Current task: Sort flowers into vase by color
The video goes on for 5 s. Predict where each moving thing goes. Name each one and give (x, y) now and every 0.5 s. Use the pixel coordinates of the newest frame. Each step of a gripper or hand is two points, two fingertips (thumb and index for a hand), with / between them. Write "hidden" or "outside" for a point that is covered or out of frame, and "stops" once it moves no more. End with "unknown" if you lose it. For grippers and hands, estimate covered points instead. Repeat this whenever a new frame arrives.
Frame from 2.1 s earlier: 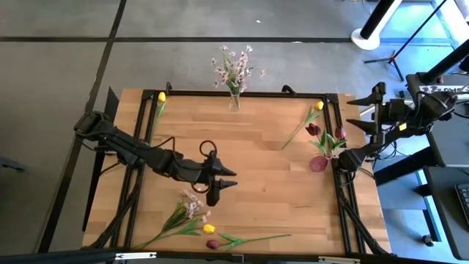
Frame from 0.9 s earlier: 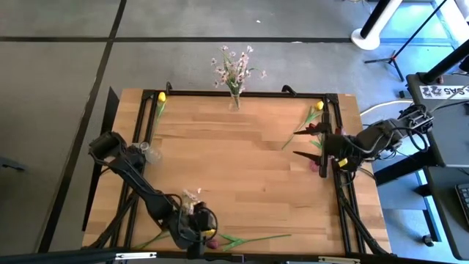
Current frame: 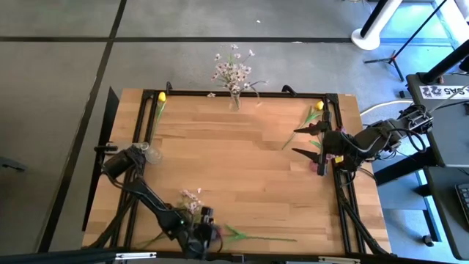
dark red tulip: (240, 237) (250, 202) (253, 200) (249, 200) (252, 199) (278, 165) (329, 147) (341, 144) (336, 143) (334, 140) (333, 138)
robot's left gripper: (221, 228)/(220, 237) (235, 197)/(235, 198) (235, 195)/(235, 204) (227, 199)/(227, 207) (230, 202)/(229, 208) (217, 189)/(215, 197) (225, 181)/(222, 189) (244, 173)/(242, 180) (246, 172)/(245, 179) (237, 165)/(238, 171) (199, 186)/(202, 191)
robot's right gripper: (292, 149)/(294, 132) (277, 164)/(279, 149) (259, 195)/(260, 182) (250, 207)/(251, 195) (250, 202)/(250, 201) (269, 163)/(269, 163) (336, 149)/(336, 149) (341, 145)/(341, 145) (328, 149)/(328, 148) (332, 151)/(330, 143) (344, 150)/(340, 139)

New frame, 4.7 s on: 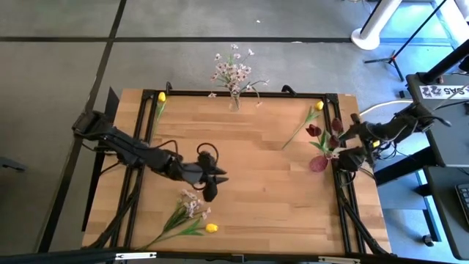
pale pink blossom sprig: (183, 214) (183, 214) (183, 214) (184, 212) (195, 202) (220, 162) (232, 141) (234, 143) (231, 146) (233, 145) (242, 138)
robot's left gripper: (226, 174)/(227, 179) (174, 195)/(177, 199) (149, 217)/(153, 221) (163, 228)/(166, 233) (175, 219)/(177, 223) (206, 169)/(206, 170) (229, 161)/(229, 161) (233, 160)/(233, 161) (235, 158)/(235, 159) (234, 153)/(235, 160) (220, 149)/(222, 156)
robot's right gripper: (337, 154)/(334, 143) (340, 140)/(337, 128) (324, 147)/(321, 134) (293, 170)/(291, 157) (285, 185)/(282, 173) (271, 188)/(269, 175) (250, 184)/(248, 169) (238, 163)/(239, 147) (231, 163)/(230, 153) (230, 155)/(230, 154) (238, 146)/(238, 145)

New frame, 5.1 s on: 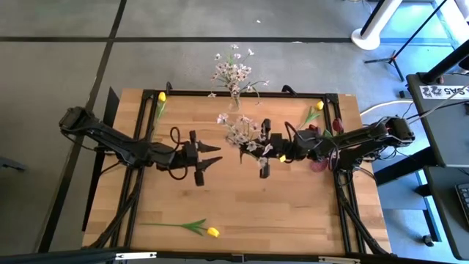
pale pink blossom sprig: (244, 136) (248, 125) (252, 83) (248, 87) (244, 91) (242, 98) (247, 111) (247, 105) (245, 85) (241, 74) (239, 73)
robot's left gripper: (220, 149)/(222, 157) (214, 142)/(216, 150) (203, 132)/(207, 140) (204, 129)/(208, 135) (204, 128)/(208, 134) (210, 136)/(212, 143) (202, 129)/(201, 138) (205, 113)/(206, 122) (215, 103)/(217, 109) (214, 98)/(217, 104) (214, 104)/(218, 110)
robot's right gripper: (238, 145)/(238, 144) (241, 133)/(241, 133) (246, 90)/(246, 90) (244, 71)/(245, 71) (242, 73)/(242, 73) (231, 110)/(231, 109) (237, 120)/(237, 119) (237, 117)/(237, 117) (242, 96)/(242, 96) (245, 71)/(245, 71) (239, 68)/(240, 68)

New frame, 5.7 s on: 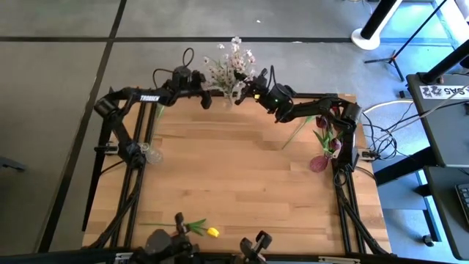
pale pink blossom sprig: (236, 71) (232, 77) (232, 83) (237, 85) stops
yellow tulip: (191, 227) (191, 227) (191, 227) (191, 227) (191, 227) (193, 229) (195, 226) (196, 174) (178, 120) (165, 121) (151, 123)
small clear glass vase: (228, 100) (228, 102) (230, 107) (235, 111) stops
robot's left gripper: (217, 85)/(219, 90) (229, 97)/(230, 103) (223, 106)/(224, 112) (211, 151)/(209, 158) (176, 205)/(175, 213) (187, 224)/(186, 232) (202, 222)/(201, 229) (214, 168)/(214, 168) (169, 105)/(169, 105) (154, 111)/(154, 111) (147, 114)/(147, 114)
robot's right gripper: (235, 72)/(235, 72) (232, 84)/(232, 84) (232, 96)/(236, 90) (242, 94)/(249, 83) (259, 92)/(267, 80) (276, 93)/(286, 81) (279, 101)/(287, 90) (292, 106)/(299, 93) (287, 121)/(292, 109) stops

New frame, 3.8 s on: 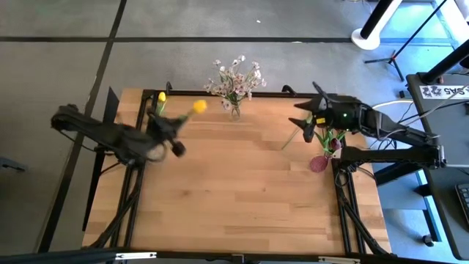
yellow tulip: (183, 120) (170, 121) (156, 122) (146, 123) (148, 119) (149, 120) (149, 125) (147, 128) stops
robot's left gripper: (187, 119)/(188, 119) (157, 107)/(157, 107) (146, 111)/(146, 111) (153, 123)/(153, 124) (152, 112)/(152, 112) (154, 115)/(154, 115) (147, 115)/(147, 116) (135, 130)/(135, 133) (137, 126)/(138, 130) (153, 99)/(157, 104) (171, 75)/(176, 77)
robot's right gripper: (289, 119)/(295, 106) (285, 121)/(290, 109) (285, 118)/(290, 107) (284, 120)/(289, 108) (284, 122)/(289, 110) (284, 122)/(288, 110) (284, 123)/(287, 112) (284, 123)/(287, 112) (279, 124)/(283, 113) (272, 121)/(275, 108) (273, 123)/(276, 110)

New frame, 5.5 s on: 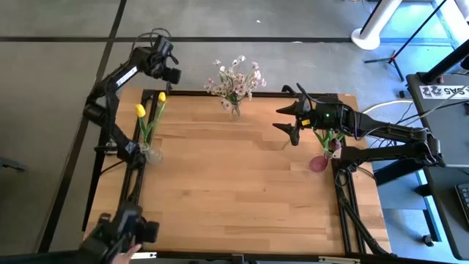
yellow tulip: (159, 111) (159, 111) (160, 111) (160, 111) (165, 110) (178, 104) (159, 102) (133, 115) (127, 111) stops
hand on the left: (140, 246)/(133, 238) (147, 239)/(139, 234) (149, 245)/(142, 239) (151, 252)/(144, 244) (152, 257)/(147, 249) outside outside outside outside outside outside
robot's left gripper: (157, 74)/(164, 76) (159, 84)/(167, 87) (163, 90)/(169, 92) (156, 106)/(162, 108) (165, 108)/(165, 108) (183, 100)/(183, 100) (160, 93)/(160, 93) (133, 115)/(133, 115) (129, 112)/(129, 112) (125, 106)/(125, 106) (127, 108)/(127, 108)
robot's right gripper: (273, 124)/(277, 112) (274, 125)/(277, 113) (276, 130)/(279, 117) (280, 135)/(283, 122) (281, 136)/(284, 123) (281, 136)/(284, 123) (280, 132)/(284, 121) (278, 128)/(284, 118) (276, 122)/(281, 112) stops

